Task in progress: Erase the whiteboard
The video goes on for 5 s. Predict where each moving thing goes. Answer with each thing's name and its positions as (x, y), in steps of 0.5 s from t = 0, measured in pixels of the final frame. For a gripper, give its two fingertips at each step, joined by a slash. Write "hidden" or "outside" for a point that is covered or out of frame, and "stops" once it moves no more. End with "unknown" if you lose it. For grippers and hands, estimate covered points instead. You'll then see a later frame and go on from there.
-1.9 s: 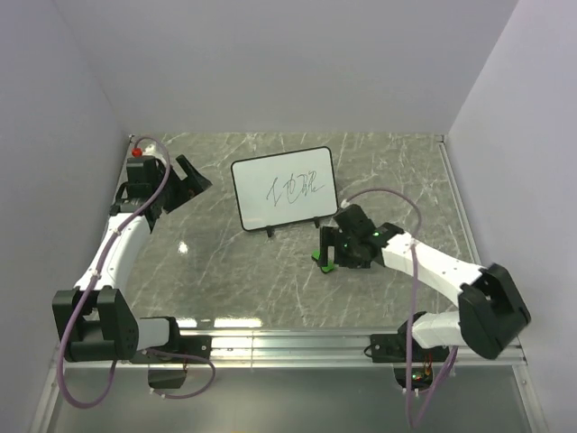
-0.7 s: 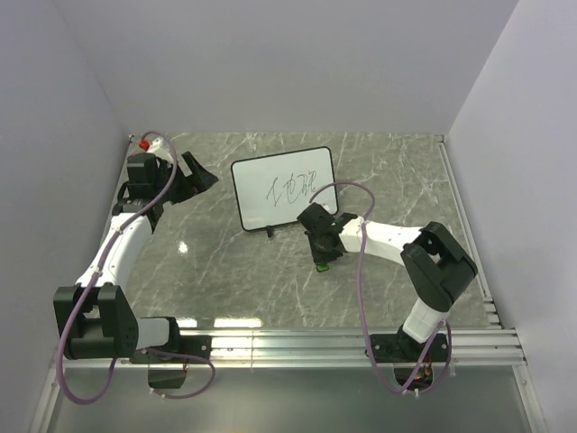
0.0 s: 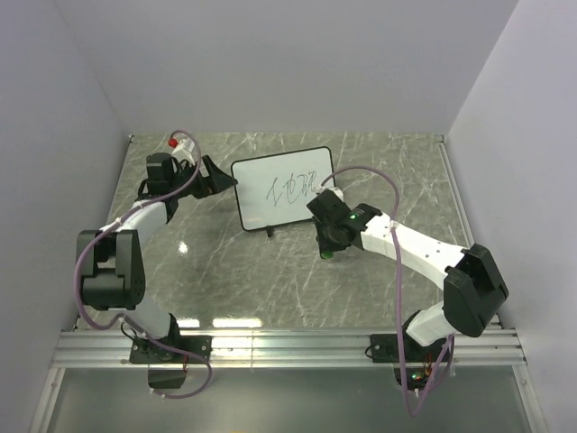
green eraser: (325, 248) (329, 247) (288, 199) (272, 179) (272, 186) (274, 201) (278, 209) (285, 158) (298, 206) (299, 178) (307, 179)
robot's left gripper: (221, 186)/(237, 181) (232, 185)/(245, 180) (241, 185)/(247, 183) (247, 185)/(249, 184) (246, 187)/(248, 186) (246, 186)/(249, 186) (247, 186)/(249, 185) stops
robot's right gripper: (323, 248)/(328, 247) (326, 247)/(333, 246) (281, 185)/(287, 185) (271, 178)/(277, 178) (267, 188)/(273, 189) (270, 199)/(276, 200) (276, 208)/(281, 210) (280, 152)/(285, 155) (294, 206)/(299, 210) (297, 157)/(301, 161) (306, 185)/(311, 189)

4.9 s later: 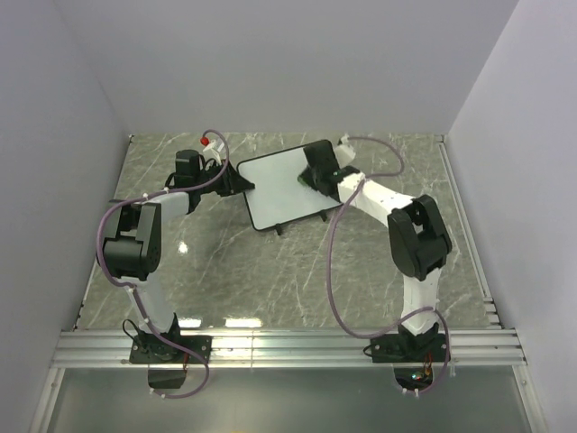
green eraser: (307, 177) (311, 196) (321, 151) (317, 174) (321, 171) (323, 184) (325, 180) (325, 183) (336, 193) (326, 182) (308, 181)
robot's right gripper: (305, 175)/(309, 179) (310, 193)/(315, 197) (318, 151)/(322, 155) (315, 205)/(319, 209) (323, 145)/(327, 150) (321, 196)/(326, 200) (321, 171)/(325, 175) (323, 188)/(328, 192) (331, 191)/(336, 195) (325, 177)/(329, 181) (303, 176)/(307, 181)

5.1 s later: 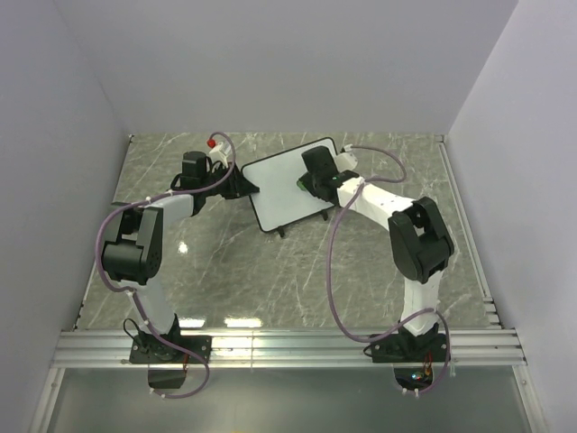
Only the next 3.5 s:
green eraser: (306, 182) (347, 185) (334, 187) (324, 193) (332, 197) (348, 220) (336, 224) (335, 224)
robot's left gripper: (255, 190)/(258, 190) (260, 190)/(264, 190) (261, 191)/(265, 191) (259, 192)/(263, 192) (245, 195)/(251, 194) (209, 177)/(228, 174) (188, 175)/(210, 167) (177, 201)/(205, 192)
robot's right gripper: (306, 179)/(310, 184) (346, 183)/(349, 188) (330, 176)/(333, 180) (319, 193)/(322, 197) (329, 189)/(333, 193) (347, 219)/(352, 223) (334, 213)/(359, 228) (347, 200)/(373, 213)

